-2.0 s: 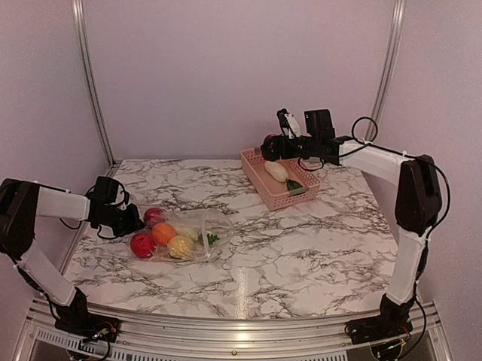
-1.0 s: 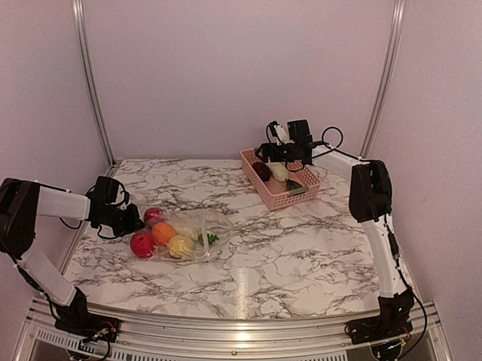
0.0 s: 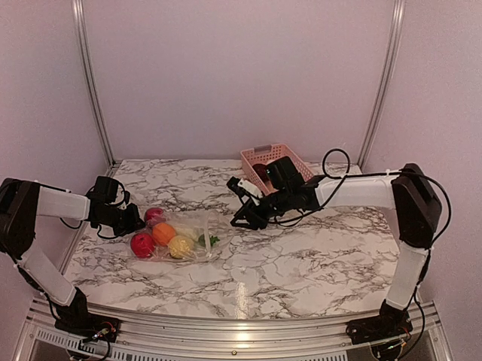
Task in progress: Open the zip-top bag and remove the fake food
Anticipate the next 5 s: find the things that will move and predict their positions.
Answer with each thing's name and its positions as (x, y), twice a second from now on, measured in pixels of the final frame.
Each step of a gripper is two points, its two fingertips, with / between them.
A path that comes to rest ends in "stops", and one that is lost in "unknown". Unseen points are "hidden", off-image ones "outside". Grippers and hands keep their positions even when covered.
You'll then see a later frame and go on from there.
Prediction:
white radish with green leaves: (193, 234) (192, 234) (190, 232) (190, 229) (200, 234) (208, 236) (223, 221) (262, 194) (292, 162) (291, 159) (288, 165)
yellow lemon: (181, 247) (182, 247) (183, 245) (183, 244) (188, 250) (191, 254) (190, 250) stops
orange fruit: (163, 234) (164, 234) (164, 233) (164, 233) (168, 238) stops
robot's right gripper: (231, 224)/(235, 218) (209, 241)/(211, 237) (198, 240)/(204, 232) (201, 238)/(203, 235) (211, 229)/(213, 226) (224, 245)/(226, 242) (237, 225)/(239, 223) (279, 201)/(280, 200) (304, 167)/(306, 167) (298, 164)/(299, 164) (290, 168)/(302, 166)

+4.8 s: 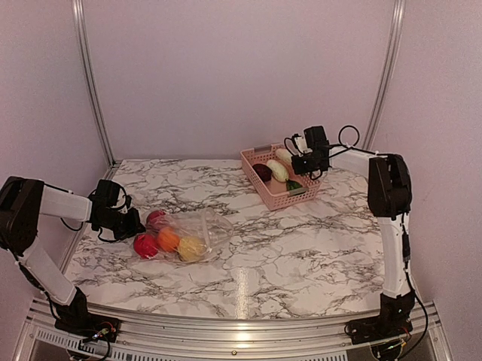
white radish with green leaves: (288, 160) (288, 171) stops
yellow lemon: (191, 249) (191, 249) (191, 249) (191, 249) (189, 249) (185, 252) (186, 249) (199, 243) (219, 228) (241, 201) (281, 166)
robot's right gripper: (295, 167)/(298, 167) (288, 162)/(300, 160) (249, 190)/(257, 186) (221, 224)/(226, 219) (192, 241)/(197, 235) (184, 255)/(194, 242) (179, 257)/(192, 245) (191, 260)/(202, 248) (215, 240)/(227, 230) (233, 210)/(245, 203) (283, 160)/(297, 159)

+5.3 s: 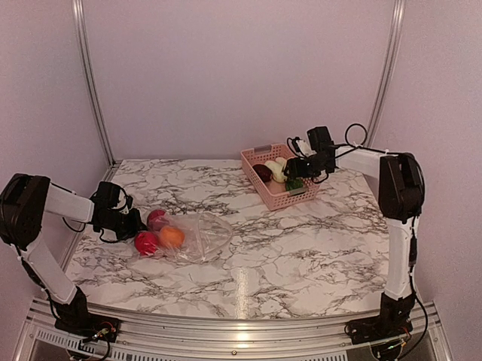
clear zip-top bag: (185, 237) (185, 237) (185, 237) (185, 238) (185, 243) (185, 250) (188, 248) (191, 248) (195, 248) (200, 243) (202, 242)
yellow lemon: (294, 170) (293, 186) stops
orange fruit: (172, 237) (172, 237) (172, 237) (171, 240) (171, 244) (173, 252) (175, 250) (182, 249) (194, 252) (209, 247) (220, 248)
red pomegranate: (157, 220) (157, 220) (157, 220) (155, 223) (154, 228) (155, 235) (161, 236) (173, 234) (184, 232) (182, 230) (176, 230)
red apple: (146, 243) (146, 243) (146, 244) (146, 248) (147, 255) (149, 262) (155, 265) (163, 264) (169, 262) (176, 259) (170, 256)
robot's left gripper: (146, 229)/(146, 229) (146, 229)/(146, 229) (146, 230)/(146, 230) (144, 234)/(144, 234) (143, 237)/(143, 237) (146, 248)/(146, 248) (157, 248)/(157, 248) (170, 241)/(170, 241) (177, 240)/(177, 240) (163, 237)/(163, 237) (157, 235)/(157, 235)
robot's right gripper: (285, 173)/(300, 172) (286, 176)/(305, 174) (261, 178)/(272, 176) (226, 220)/(229, 220) (206, 237)/(209, 238) (194, 251)/(200, 255) (182, 242)/(189, 248) (180, 240)/(192, 250) (182, 244)/(194, 251) (204, 236)/(215, 240) (212, 243)/(224, 245)

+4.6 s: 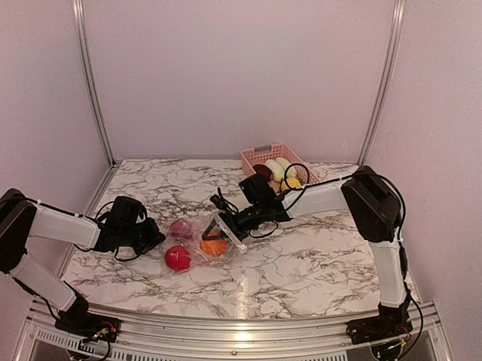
clear zip-top bag: (202, 241) (202, 243) (203, 238) (202, 238) (202, 238) (202, 238) (202, 237) (202, 237) (202, 237) (200, 235) (196, 229)
orange fruit: (213, 244) (223, 249) (239, 219) (266, 178) (282, 158) (274, 181) stops
red pomegranate: (182, 230) (174, 229) (174, 227) (172, 227) (172, 226) (172, 225) (174, 224) (175, 224) (175, 224) (174, 222) (171, 217)
red apple: (178, 258) (167, 256) (170, 254) (167, 253) (166, 253) (166, 252) (166, 251) (166, 251) (166, 251) (167, 249) (167, 241)
robot's left gripper: (163, 237)/(163, 237) (157, 235)/(157, 235) (157, 235)/(157, 235) (155, 234)/(155, 234) (155, 231)/(155, 231) (154, 232)/(155, 231) (153, 230)/(156, 228) (145, 230)/(156, 221) (154, 215)/(163, 207) (163, 219)/(170, 212) (164, 200)/(164, 200)
robot's right gripper: (205, 237)/(216, 241) (214, 243)/(226, 245) (229, 213)/(238, 218) (259, 166)/(268, 174) (275, 154)/(288, 159) (274, 166)/(290, 169) (286, 142)/(306, 140) (287, 148)/(302, 149) (245, 199)/(251, 201) (227, 234)/(233, 235) (220, 236)/(232, 238)

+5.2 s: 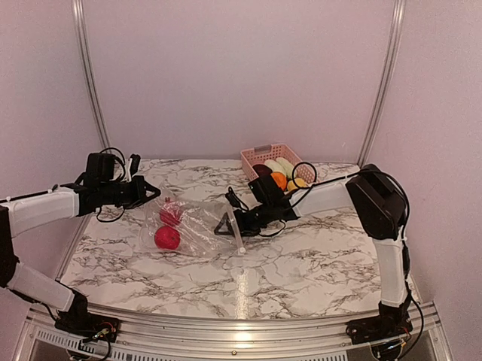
red pomegranate: (170, 215) (175, 220) (175, 218) (181, 225) (187, 232) (192, 226) (201, 228) (208, 236) (216, 237) (228, 234) (245, 218)
red apple: (167, 238) (168, 242) (167, 241) (168, 243) (169, 246) (172, 230) (178, 229) (184, 242) (186, 242) (186, 241) (184, 237)
robot's left gripper: (159, 192)/(159, 192) (161, 195)/(161, 195) (157, 188)/(157, 188) (155, 196)/(163, 194) (132, 236)/(151, 226) (154, 217)/(154, 217) (151, 222)/(151, 222) (159, 228)/(159, 228) (162, 229)/(162, 229) (156, 232)/(156, 232) (152, 234)/(152, 234)
robot's right gripper: (217, 232)/(233, 234) (217, 233)/(232, 234) (214, 229)/(227, 228) (216, 232)/(231, 231) (219, 237)/(235, 234) (220, 236)/(236, 233) (219, 236)/(236, 232) (198, 220)/(218, 215) (202, 238)/(223, 229) (221, 246)/(238, 238) (233, 229)/(248, 223)

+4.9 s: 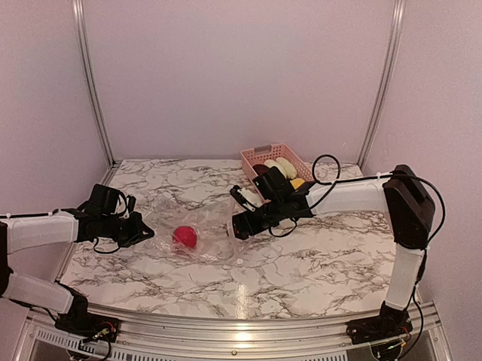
clear zip-top bag: (196, 232) (196, 232) (197, 231) (197, 229) (197, 228) (197, 227) (197, 225) (196, 222) (195, 218) (195, 219) (192, 221)
red pomegranate: (241, 226) (263, 186) (276, 149) (277, 160) (278, 165) stops
red apple: (185, 238) (182, 236) (184, 235) (185, 233) (185, 231) (185, 231) (188, 230) (203, 230) (220, 229) (224, 226) (230, 218)
robot's left gripper: (153, 233)/(153, 233) (152, 236)/(152, 236) (154, 233)/(154, 233) (154, 232)/(154, 232) (155, 228)/(155, 228) (155, 226)/(155, 226) (155, 223)/(155, 223) (157, 206)/(157, 206) (165, 208)/(165, 208) (166, 209)/(166, 209) (158, 213)/(158, 213)
robot's right gripper: (228, 233)/(244, 227) (256, 190)/(270, 189) (268, 152)/(283, 154) (265, 151)/(283, 154) (273, 153)/(289, 156) (252, 198)/(261, 199) (233, 227)/(237, 228) (214, 227)/(230, 235) (215, 225)/(232, 231) (209, 225)/(229, 225) (213, 225)/(230, 225)

